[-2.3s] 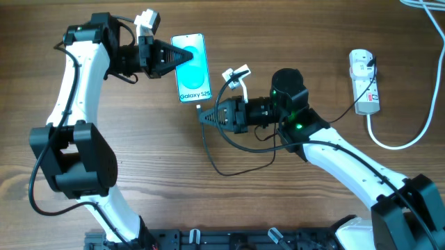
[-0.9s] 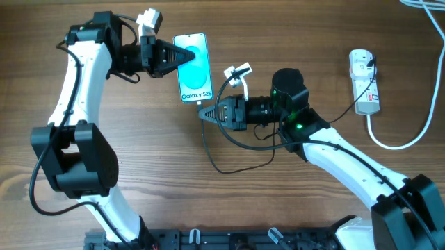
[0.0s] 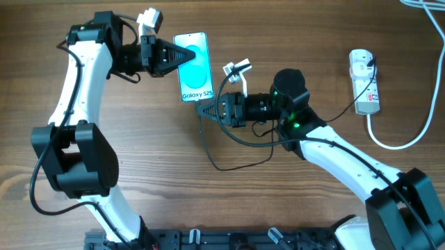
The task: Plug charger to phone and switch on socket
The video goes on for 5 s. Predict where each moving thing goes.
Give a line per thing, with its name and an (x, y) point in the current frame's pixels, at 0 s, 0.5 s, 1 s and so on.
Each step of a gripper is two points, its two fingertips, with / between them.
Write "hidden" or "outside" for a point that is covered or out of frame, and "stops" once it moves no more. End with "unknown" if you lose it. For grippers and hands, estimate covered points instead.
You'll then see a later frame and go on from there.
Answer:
robot's left gripper: (193, 54)/(193, 54) (184, 51)/(184, 51) (185, 51)/(185, 51) (188, 53)/(188, 52) (190, 52)/(190, 52) (190, 51)/(190, 51) (190, 51)/(190, 51) (195, 53)/(195, 53) stops

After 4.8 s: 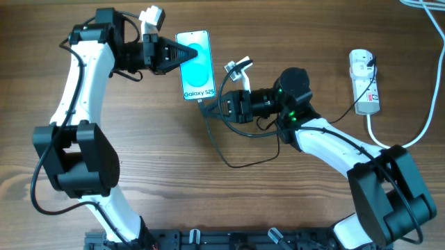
Galaxy S25 phone with turquoise screen: (196, 65) (195, 65) (194, 64) (196, 64) (196, 65) (200, 68) (194, 79) (187, 90) (187, 102) (190, 107) (192, 110)
black charger cable plug: (202, 107) (202, 107) (201, 106) (201, 106) (201, 106) (203, 109) (194, 117) (188, 124) (189, 132) (192, 137) (195, 138)
robot's left gripper: (195, 53)/(195, 53) (195, 53)/(195, 53) (194, 52)/(194, 52) (196, 53)/(196, 53) (196, 53)/(196, 53) (201, 56)/(201, 56) (195, 66)/(195, 66) (186, 81)/(186, 81) (187, 95)/(187, 95) (191, 101)/(191, 101) (190, 104)/(194, 101)
robot's right gripper: (203, 111)/(203, 111) (204, 110)/(204, 110) (202, 109)/(202, 109) (201, 108)/(201, 108) (201, 108)/(201, 108) (205, 100)/(206, 101) (208, 98)/(211, 96) (213, 105)/(223, 105) (226, 107)/(249, 105) (235, 113)/(261, 108) (235, 113)/(261, 108)

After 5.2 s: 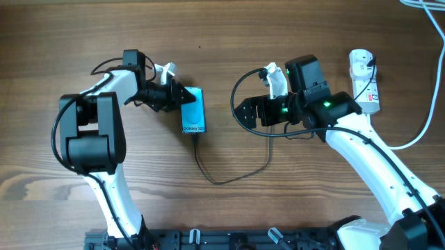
robot's left gripper: (190, 104)/(196, 100) (182, 100)/(194, 95) (162, 93)/(178, 90) (144, 68)/(160, 65) (125, 62)/(160, 55) stops
robot's right gripper: (235, 113)/(261, 108) (235, 113)/(261, 107) (235, 113)/(261, 107) (257, 95)/(269, 93) (354, 80)/(355, 80) (417, 85)/(417, 85) (415, 77)/(415, 77) (390, 75)/(390, 75) (377, 81)/(377, 82) stops

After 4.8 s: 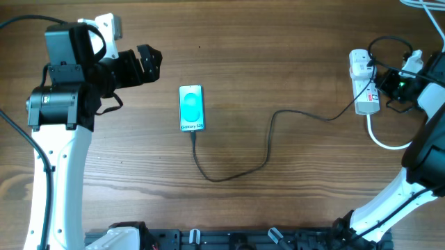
robot's right gripper: (377, 80)/(377, 80) (376, 78)/(376, 78) (373, 78)/(374, 78) (373, 81)/(373, 81) (373, 81)/(373, 82) (428, 71)/(430, 73) (363, 67)/(389, 70) (353, 82)/(390, 86) (362, 81)/(405, 84) (370, 84)/(427, 82) (324, 120)/(370, 109)

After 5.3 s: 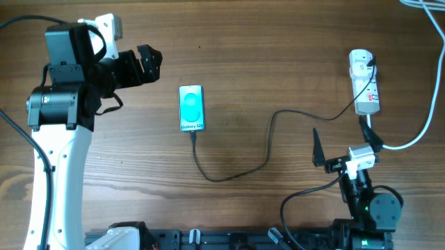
robot's left gripper: (125, 63)/(160, 56) (125, 63)/(160, 56) (125, 63)/(160, 56) (125, 63)/(160, 56) (125, 63)/(160, 57) (104, 64)/(145, 61) (111, 102)/(150, 105) (111, 123)/(149, 123) (117, 132)/(152, 130) stops
robot's right gripper: (315, 128)/(357, 117) (311, 132)/(351, 121) (323, 128)/(363, 125) stops

